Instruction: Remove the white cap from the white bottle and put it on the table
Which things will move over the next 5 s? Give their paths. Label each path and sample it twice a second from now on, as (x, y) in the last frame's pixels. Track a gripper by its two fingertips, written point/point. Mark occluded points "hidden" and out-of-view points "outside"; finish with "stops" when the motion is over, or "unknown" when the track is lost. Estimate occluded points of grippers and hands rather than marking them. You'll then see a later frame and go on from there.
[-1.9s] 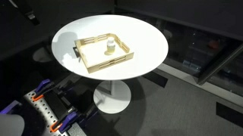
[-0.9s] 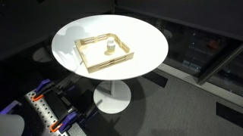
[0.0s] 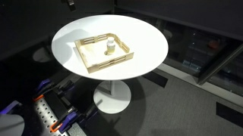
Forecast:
gripper: (73, 12)/(65, 4) (83, 16)/(74, 8) (90, 19)/(81, 12) (99, 29)/(91, 22) (108, 37)/(101, 29) (112, 42)/(105, 34) (113, 43)/(106, 37) (114, 43)/(108, 37) (113, 42)/(108, 37) (114, 40)/(109, 36) (114, 39)/(109, 34)

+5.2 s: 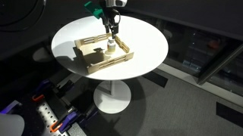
gripper: (113, 39)/(108, 34) (115, 41)/(108, 36) (116, 43)/(109, 38) (115, 43)/(109, 38) (115, 43)/(108, 39) (114, 44)/(109, 40) (114, 43)/(110, 40) (113, 43)/(110, 41) (115, 42)/(111, 39) (114, 41)/(111, 38) (113, 38)/(111, 37)

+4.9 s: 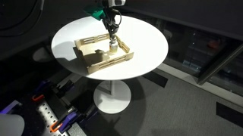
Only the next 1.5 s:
white bottle cap: (112, 39) (104, 45) stops
gripper: (113, 39)/(111, 38) (110, 37)/(110, 37) (107, 36)/(102, 33) (100, 27)/(92, 22)

